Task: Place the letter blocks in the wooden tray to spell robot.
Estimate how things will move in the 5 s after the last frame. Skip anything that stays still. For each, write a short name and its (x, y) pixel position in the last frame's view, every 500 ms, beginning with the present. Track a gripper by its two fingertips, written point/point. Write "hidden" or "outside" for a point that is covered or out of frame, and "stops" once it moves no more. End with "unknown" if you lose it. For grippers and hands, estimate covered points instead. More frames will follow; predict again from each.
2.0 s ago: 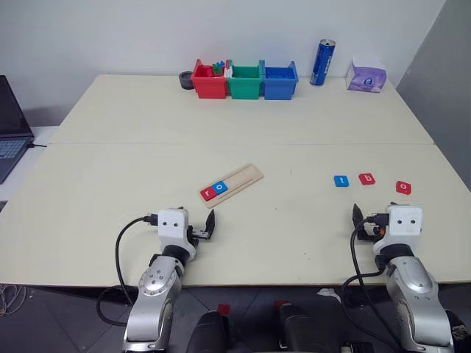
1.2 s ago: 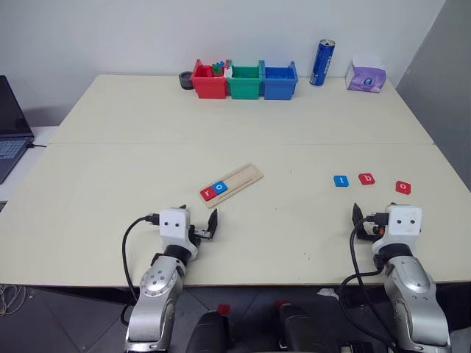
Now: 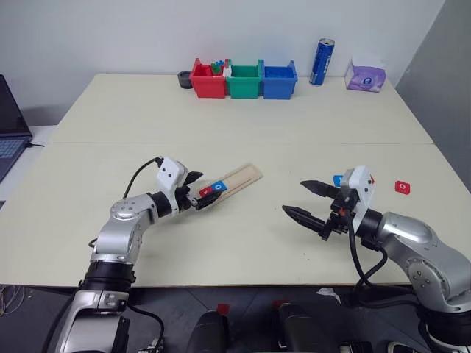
wooden tray: (230, 185) (233, 185) (233, 185) (233, 185) (235, 187) (247, 202) (256, 215) (261, 219) stops
red letter r block: (207, 193) (209, 193) (209, 193) (210, 193) (211, 193) (221, 205) (230, 213) stops
blue letter o block: (219, 187) (221, 187) (221, 187) (223, 188) (225, 188) (237, 201) (246, 213) (250, 216) stops
left gripper: (204, 174)/(223, 190) (210, 179)/(225, 198) (215, 181)/(229, 202) (216, 181)/(229, 201) (217, 182)/(229, 201) (230, 194)/(237, 217) (241, 202)/(243, 228) (246, 204)/(245, 232) (254, 190)/(255, 221) (271, 165)/(276, 198) (287, 169)/(299, 200)
right gripper: (282, 206)/(300, 182) (273, 207)/(290, 180) (274, 211)/(291, 184) (275, 212)/(292, 184) (275, 210)/(293, 182) (285, 218)/(300, 188) (294, 227)/(307, 194) (296, 227)/(309, 194) (304, 217)/(321, 188) (322, 197)/(346, 176) (352, 186)/(385, 178)

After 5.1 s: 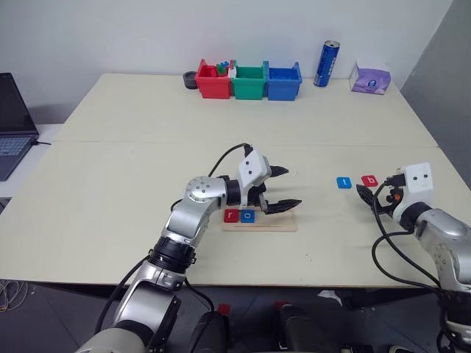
red letter b block: (369, 181) (369, 181) (367, 179) (367, 179) (367, 179) (367, 180) (348, 197) (330, 212) (321, 217) stops
left gripper: (289, 171)/(302, 201) (295, 175)/(308, 205) (295, 176)/(307, 207) (295, 177)/(307, 208) (293, 178)/(305, 208) (294, 178)/(306, 208) (285, 190)/(295, 223) (277, 201)/(286, 234) (276, 200)/(285, 234) (276, 194)/(284, 228) (278, 198)/(285, 233)
right gripper: (356, 185)/(390, 179) (358, 180)/(394, 177) (359, 179)/(393, 177) (356, 179)/(389, 177) (354, 179)/(384, 177) (357, 181)/(378, 179) (342, 199)/(357, 197) (319, 214)/(339, 211) (307, 214)/(333, 207) (310, 203)/(335, 182) (311, 227)/(318, 199)

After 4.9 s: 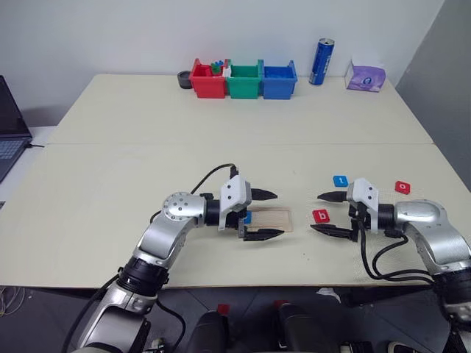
red letter b block: (321, 216) (322, 217) (321, 214) (287, 201) (269, 211) (262, 216) (261, 216) stops
left gripper: (278, 196)/(285, 232) (277, 202)/(284, 238) (279, 201)/(286, 238) (235, 191)/(236, 224) (226, 202)/(225, 235) (229, 201)/(228, 234) (231, 203)/(229, 236) (230, 202)/(229, 235) (236, 200)/(237, 234) (259, 193)/(261, 228) (235, 206)/(235, 239)
right gripper: (310, 226)/(317, 197) (314, 232)/(319, 205) (320, 221)/(324, 208) (287, 210)/(289, 194) (268, 219)/(271, 204) (262, 224)/(264, 208) (260, 224)/(262, 209) (260, 228)/(261, 203) (279, 209)/(285, 180) (311, 199)/(330, 176) (261, 226)/(264, 219)

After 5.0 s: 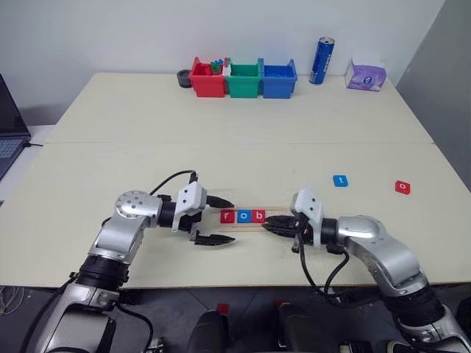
red letter o block: (403, 188) (404, 188) (405, 189) (406, 189) hidden (403, 187) (405, 188) (404, 188) (394, 191) (356, 208) (336, 216)
left gripper: (235, 206)/(235, 239) (232, 207)/(234, 241) (237, 200)/(240, 233) (242, 192)/(245, 224) (283, 177)/(289, 211) (297, 180)/(301, 215) (298, 179)/(301, 215) (300, 178)/(303, 214) (296, 180)/(299, 217) (280, 190)/(282, 226) (276, 196)/(277, 232)
right gripper: (261, 226)/(264, 219) (252, 224)/(255, 221) (266, 208)/(269, 206) (281, 193)/(283, 190) (360, 179)/(390, 175) (386, 182)/(416, 184) (387, 184)/(417, 187) (390, 184)/(415, 188) (386, 191)/(402, 194) (350, 204)/(368, 204) (335, 192)/(361, 189)

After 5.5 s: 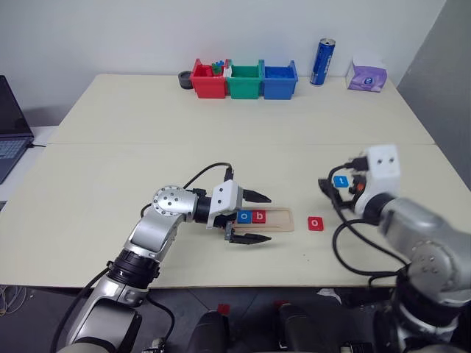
red letter o block: (315, 224) (314, 223) (311, 219) (305, 214) (293, 201) (284, 215) (279, 216) (275, 216) stops
left gripper: (272, 201)/(272, 238) (271, 200)/(272, 236) (265, 198)/(265, 234) (254, 195)/(254, 231) (235, 190)/(236, 225) (238, 196)/(238, 232) (238, 196)/(238, 232) (238, 196)/(238, 232) (238, 195)/(238, 231) (238, 195)/(238, 231) (248, 191)/(250, 227)
right gripper: (319, 179)/(353, 173) (310, 229)/(323, 204) (306, 231)/(313, 206) (302, 223)/(307, 203) (290, 210)/(294, 194) (282, 223)/(284, 207) (277, 224)/(279, 209) (274, 224)/(275, 209) (273, 224)/(276, 205) (273, 226)/(276, 200) (294, 207)/(306, 186)

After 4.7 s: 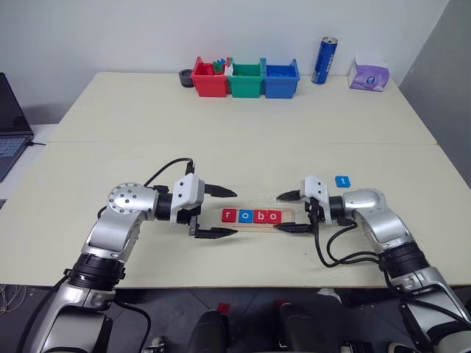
blue letter t block: (343, 182) (340, 181) (340, 180) (342, 181) (338, 192) (327, 215) (314, 230) stops
left gripper: (238, 195)/(238, 231) (259, 188)/(261, 223) (273, 184)/(277, 219) (271, 187)/(275, 222) (271, 190)/(275, 225) (273, 194)/(275, 229) (274, 196)/(276, 232) (276, 195)/(278, 231) (276, 196)/(278, 232) (271, 202)/(271, 238) (269, 207)/(267, 245)
right gripper: (273, 227)/(276, 199) (313, 197)/(332, 183) (338, 181)/(366, 178) (334, 181)/(356, 181) (331, 193)/(347, 193) (319, 215)/(336, 214) (305, 223)/(326, 216) (304, 217)/(325, 196) (305, 244)/(308, 211) (304, 243)/(305, 216) (305, 235)/(306, 220)

